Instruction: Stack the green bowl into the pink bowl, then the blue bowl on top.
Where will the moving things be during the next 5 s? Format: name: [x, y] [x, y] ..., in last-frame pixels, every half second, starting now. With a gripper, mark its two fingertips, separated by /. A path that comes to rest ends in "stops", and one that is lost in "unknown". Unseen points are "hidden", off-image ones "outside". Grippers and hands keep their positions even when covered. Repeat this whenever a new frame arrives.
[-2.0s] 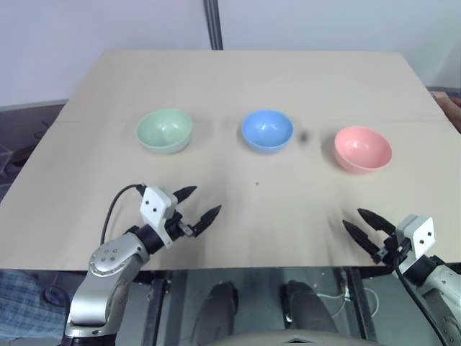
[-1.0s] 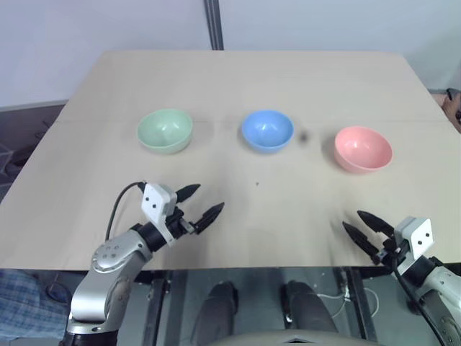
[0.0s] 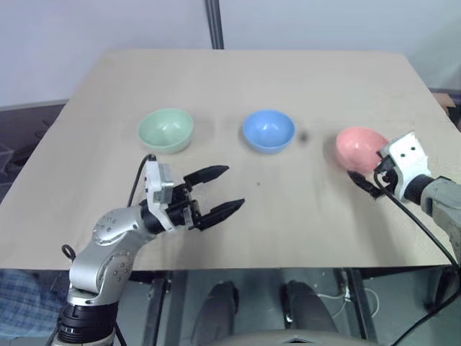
pink bowl: [364, 150] [367, 151] [344, 154] [277, 169] [267, 178] stops
green bowl: [165, 130] [165, 130] [165, 130] [165, 130] [165, 130] [165, 130] [165, 130] [163, 132] [158, 131] [185, 133] [252, 141]
left gripper: [230, 167]/[245, 199] [229, 165]/[243, 200] [221, 172]/[237, 205] [223, 162]/[239, 192] [218, 157]/[236, 185] [203, 147]/[225, 169] [182, 142]/[205, 161] [172, 145]/[196, 163] [168, 143]/[184, 151] [191, 148]/[202, 153] [244, 161]/[252, 173]
right gripper: [346, 170]/[376, 152] [349, 166]/[366, 157] [331, 174]/[343, 166] [274, 193]/[284, 183] [274, 204]/[293, 167] [301, 180]/[320, 146] [311, 162]/[333, 124] [305, 164]/[325, 121] [304, 162]/[325, 119] stops

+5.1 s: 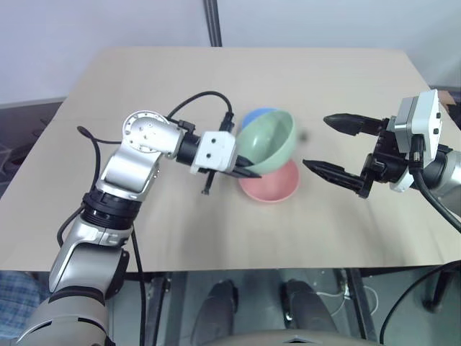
green bowl: [265, 142] [269, 163] [269, 173] [269, 173] [269, 173] [269, 173] [268, 173] [266, 175] stops
blue bowl: [267, 130] [267, 130] [267, 130] [267, 130] [267, 130] [268, 130] [269, 128] [272, 110] [272, 89] [265, 126] [262, 170]
left gripper: [254, 164]/[262, 177] [256, 152]/[257, 178] [244, 127]/[244, 163] [198, 124]/[206, 146] [193, 138]/[203, 161] [195, 140]/[206, 163] [201, 140]/[210, 164] [202, 140]/[211, 165] [202, 141]/[211, 165] [205, 141]/[212, 166] [207, 143]/[211, 170]
right gripper: [302, 161]/[323, 118] [303, 161]/[324, 120] [303, 157]/[324, 119] [293, 134]/[313, 109] [271, 122]/[284, 106] [283, 121]/[297, 103] [274, 140]/[297, 136] [282, 117]/[293, 119] [291, 89]/[295, 94] [280, 114]/[287, 112] [275, 149]/[285, 141]

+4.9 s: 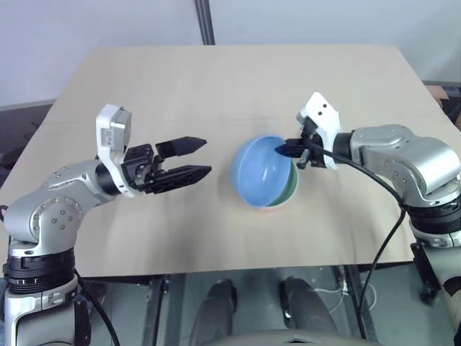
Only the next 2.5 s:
left gripper: [207, 141]/[212, 168] [204, 148]/[208, 177] [203, 149]/[207, 179] [203, 149]/[206, 179] [197, 155]/[203, 184] [191, 161]/[197, 189]
right gripper: [274, 149]/[285, 141] [277, 149]/[287, 141] [272, 157]/[286, 139] [289, 161]/[305, 137] [343, 190]/[358, 163] [364, 216]/[374, 181]

